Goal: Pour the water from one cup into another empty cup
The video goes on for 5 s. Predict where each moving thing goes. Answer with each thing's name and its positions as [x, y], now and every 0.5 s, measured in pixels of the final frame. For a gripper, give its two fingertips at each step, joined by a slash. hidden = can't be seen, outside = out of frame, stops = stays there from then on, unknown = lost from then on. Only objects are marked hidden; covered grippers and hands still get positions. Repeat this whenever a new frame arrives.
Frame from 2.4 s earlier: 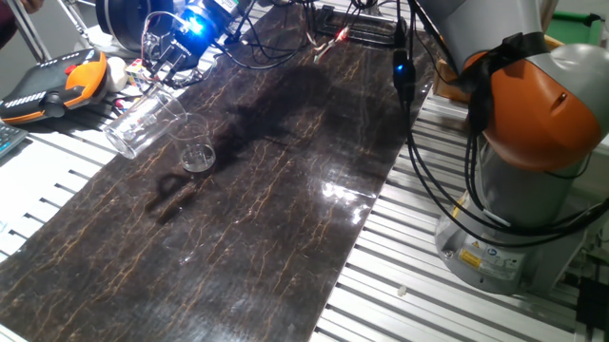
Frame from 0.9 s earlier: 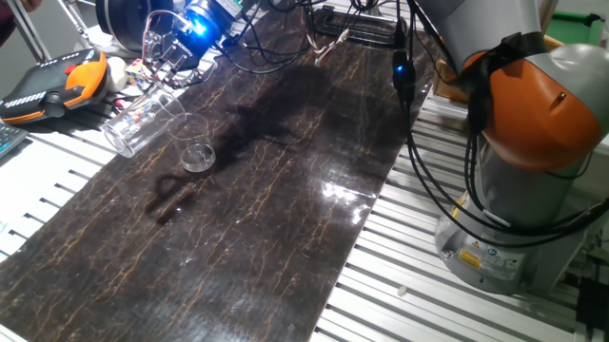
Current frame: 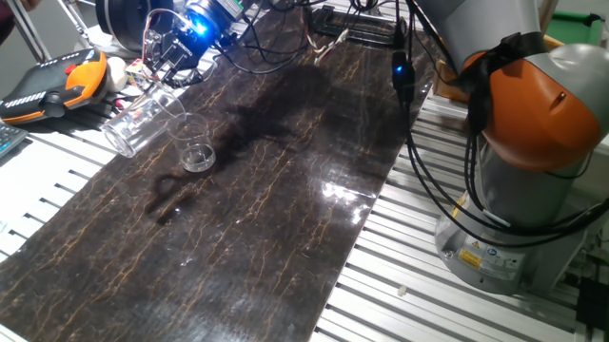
gripper: [144, 92]/[146, 93] [144, 91]/[145, 93] [145, 90]/[146, 91] [145, 89]/[146, 90] [146, 88]/[147, 89] [147, 86]/[148, 87] [148, 84]/[149, 85] [149, 83]/[150, 84] [149, 82]/[151, 83] [149, 81]/[150, 82] [141, 79]/[142, 80]

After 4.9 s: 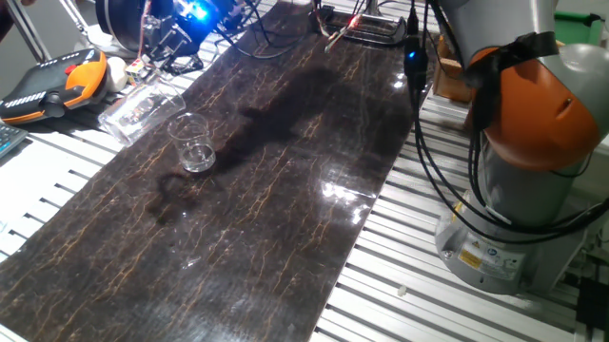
tall clear plastic cup: [141, 111] [133, 114] [131, 119] [133, 126] [135, 131] [138, 131] [146, 118] [159, 104] [177, 91] [189, 86] [195, 81]
gripper: [143, 79]/[144, 80] [132, 81]/[133, 82] [127, 86]/[128, 86] [125, 91]/[126, 91] [123, 98]/[125, 99] [124, 101]/[125, 101] [128, 90]/[130, 90] [140, 72]/[141, 73] [161, 62]/[162, 62] [173, 60]/[175, 60] [174, 60]/[175, 60]

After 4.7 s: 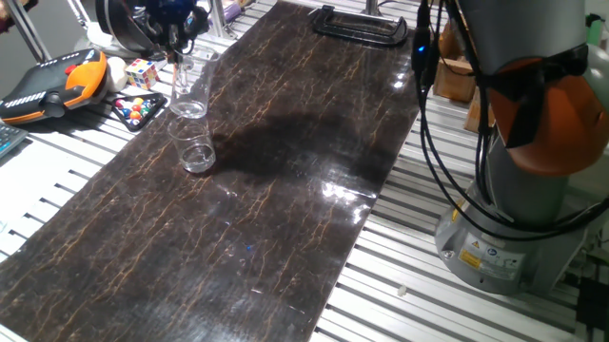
tall clear plastic cup: [192, 85] [196, 79] [200, 74] [211, 74] [224, 79] [229, 86] [233, 91] [235, 95] [236, 99] [233, 100] [230, 101]
gripper: [174, 60]/[175, 60] [174, 60]/[175, 60] [176, 57]/[178, 57] [194, 50]/[195, 50] [205, 62]/[206, 62] [209, 73]/[211, 73] [214, 80]/[215, 80] [216, 85]/[217, 85] [217, 89]/[218, 89] [214, 91]/[222, 89] [209, 89]/[224, 83]

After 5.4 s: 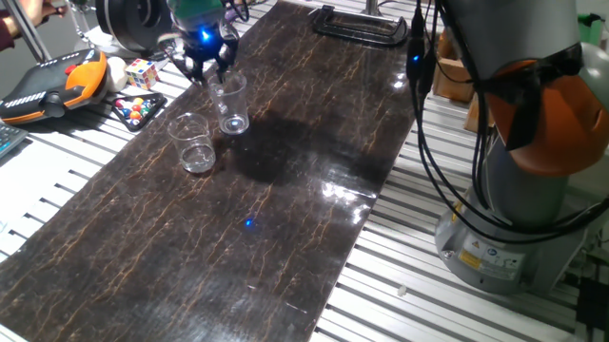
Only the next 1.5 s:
gripper: [205, 86]/[219, 82] [202, 73]/[205, 72] [201, 63]/[201, 63] [204, 72]/[205, 72]

